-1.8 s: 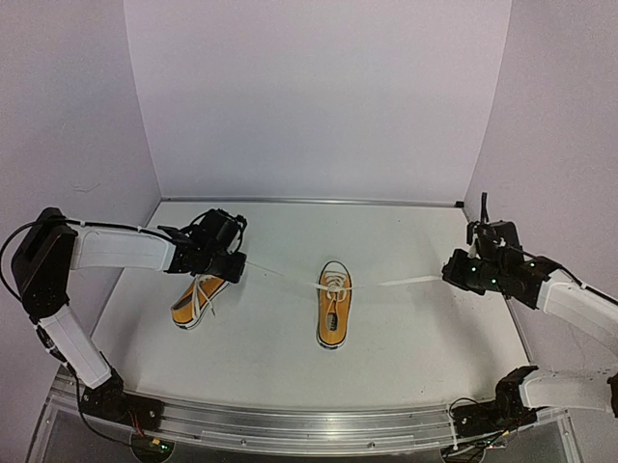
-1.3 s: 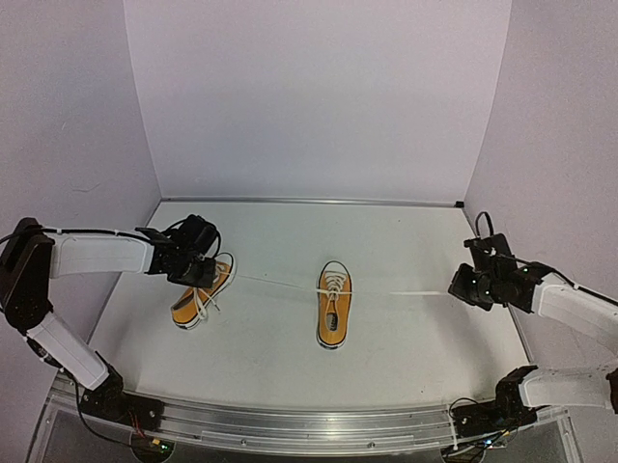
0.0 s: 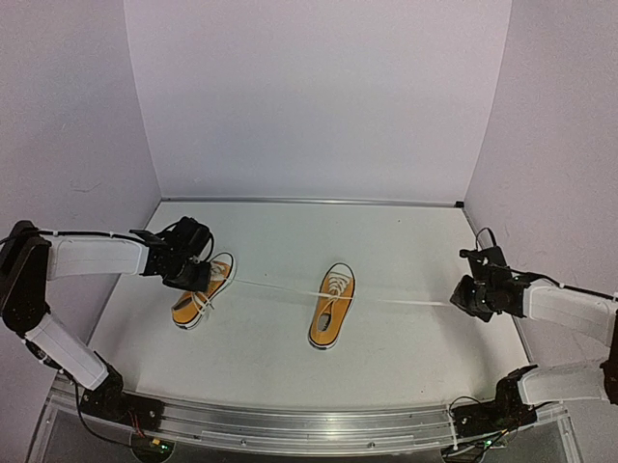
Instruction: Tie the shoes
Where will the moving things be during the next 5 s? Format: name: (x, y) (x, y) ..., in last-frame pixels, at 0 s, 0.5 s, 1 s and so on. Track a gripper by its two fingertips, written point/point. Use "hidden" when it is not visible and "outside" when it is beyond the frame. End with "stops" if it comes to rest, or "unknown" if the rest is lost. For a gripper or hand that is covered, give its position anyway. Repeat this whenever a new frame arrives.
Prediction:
left gripper: (210, 277)/(210, 277) (234, 284)/(228, 276) (264, 253)/(255, 247) (291, 275)/(282, 269) (300, 302)/(295, 293) (299, 306)/(296, 297) (304, 300)/(304, 299) (323, 274)/(323, 273) (332, 266)/(332, 266) stops
right gripper: (451, 303)/(451, 303) (426, 286)/(432, 280) (410, 256)/(415, 250) (404, 243)/(406, 239) (403, 246)/(405, 241) (403, 246)/(405, 241) (401, 254)/(403, 249) (367, 260)/(368, 255) (340, 267)/(341, 263) (334, 267)/(334, 263) (332, 270)/(332, 266)

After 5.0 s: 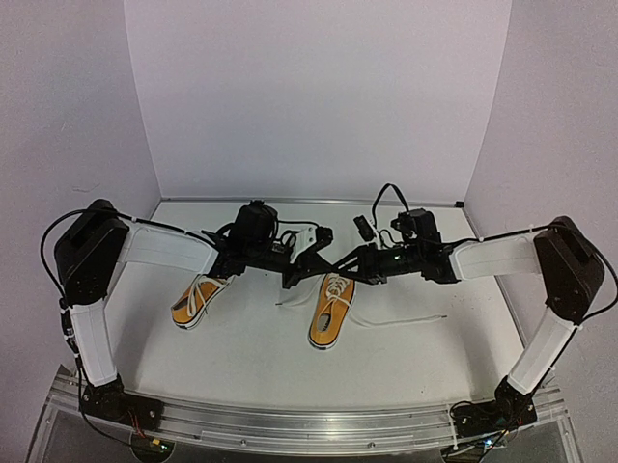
left gripper: (333, 268)/(333, 268) (333, 270)/(333, 270) (332, 279)/(332, 279) (336, 291)/(330, 282) (344, 303)/(338, 288) (344, 300)/(339, 285) (346, 298)/(341, 281) (348, 287)/(343, 276) (347, 284)/(346, 281) (346, 287)/(346, 287) (346, 289)/(346, 289)
right gripper: (332, 270)/(332, 266) (332, 272)/(332, 271) (335, 277)/(335, 276) (342, 278)/(342, 276) (343, 278)/(343, 276) (344, 278)/(344, 277) (345, 279)/(345, 277) (346, 279)/(346, 275) (368, 273)/(368, 269) (400, 306)/(401, 299) (408, 317)/(407, 310)

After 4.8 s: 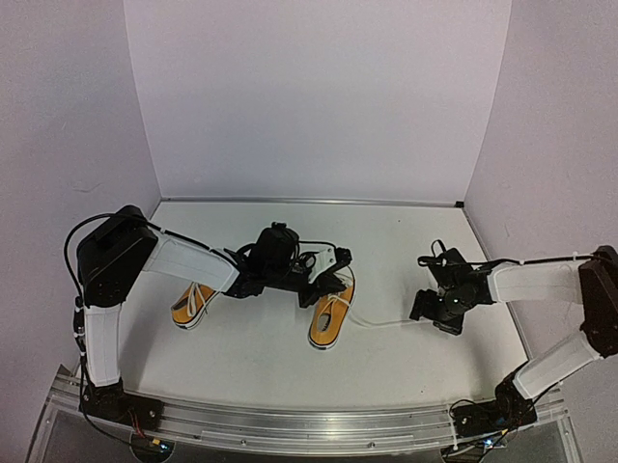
left gripper: (346, 287)/(346, 287) (345, 293)/(345, 292) (344, 300)/(344, 299) (338, 309)/(338, 308) (331, 314)/(331, 313) (328, 317)/(328, 316) (329, 315)/(329, 314) (338, 296)/(338, 295) stops
right gripper: (412, 322)/(410, 314) (400, 306)/(399, 302) (389, 291)/(389, 290) (375, 260)/(375, 259) (315, 212)/(315, 211) (257, 241)/(257, 237) (252, 248)/(253, 242) (332, 234)/(333, 229) (308, 285)/(309, 278) (274, 331)/(276, 320) (271, 334)/(274, 320)

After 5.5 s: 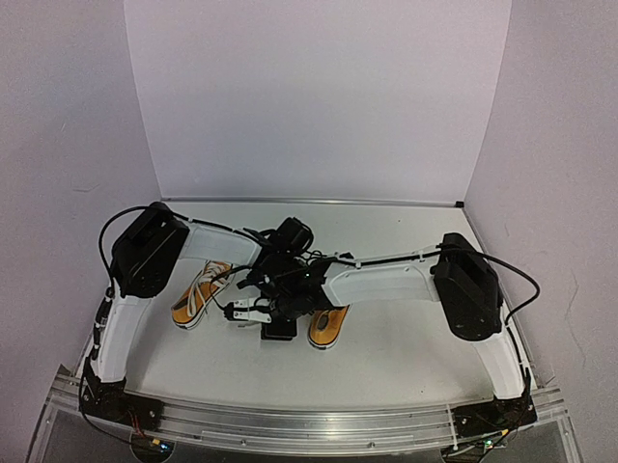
right gripper: (268, 331)/(270, 318) (264, 332)/(266, 321) (262, 333)/(264, 324) (264, 335)/(265, 331) (275, 345)/(276, 341) (271, 344)/(272, 341) (271, 344)/(271, 341) (276, 341)/(276, 339) (296, 336)/(296, 335) (335, 313)/(335, 312) (364, 310)/(364, 309)

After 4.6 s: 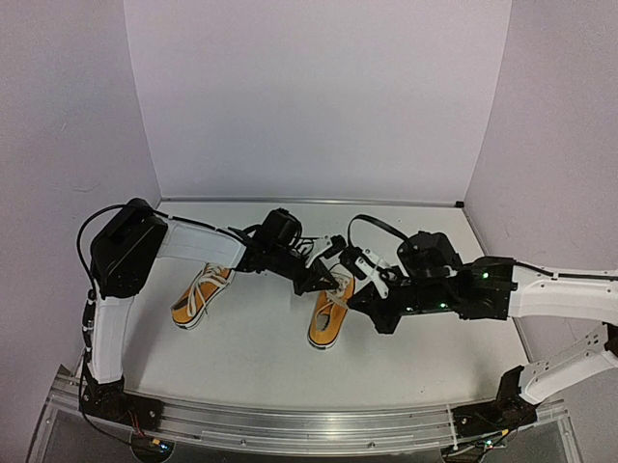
left gripper: (339, 287)/(339, 286) (335, 284)/(335, 283) (332, 283)/(332, 282) (331, 283)/(331, 282) (329, 288)/(328, 286) (325, 289)/(323, 287) (317, 288)/(310, 281) (311, 288)/(302, 277) (310, 289)/(301, 276) (310, 292)/(303, 279) (312, 304)/(310, 291)
right gripper: (348, 305)/(348, 304) (369, 312)/(369, 311) (388, 321)/(388, 320) (397, 332)/(397, 331) (382, 321)/(385, 316) (378, 287)/(380, 281) (357, 274)/(360, 268) (339, 272)/(343, 268) (330, 286)/(335, 281) (332, 292)/(335, 289) (334, 291)/(336, 289)

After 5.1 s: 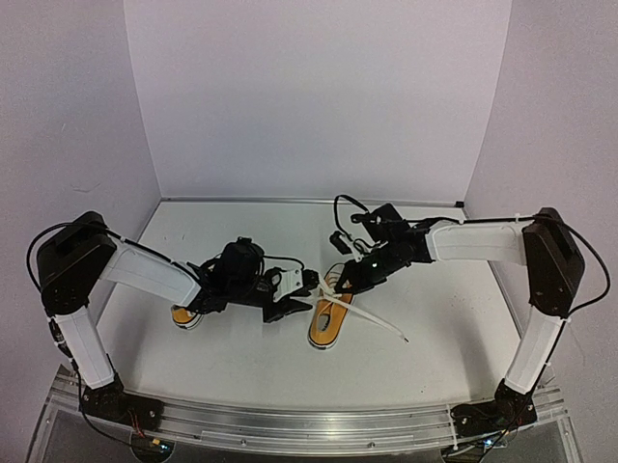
left gripper: (313, 307)/(311, 293) (327, 301)/(325, 288) (335, 303)/(333, 291) (330, 296)/(329, 288) stops
right gripper: (334, 291)/(336, 289) (335, 290)/(336, 289) (335, 289)/(336, 288) (335, 289)/(336, 288) (336, 289)/(337, 288) (336, 289)/(337, 288) (336, 289)/(337, 288) (332, 290)/(335, 287) (337, 281)/(340, 275) (347, 278)/(350, 273) (345, 290)/(348, 286)

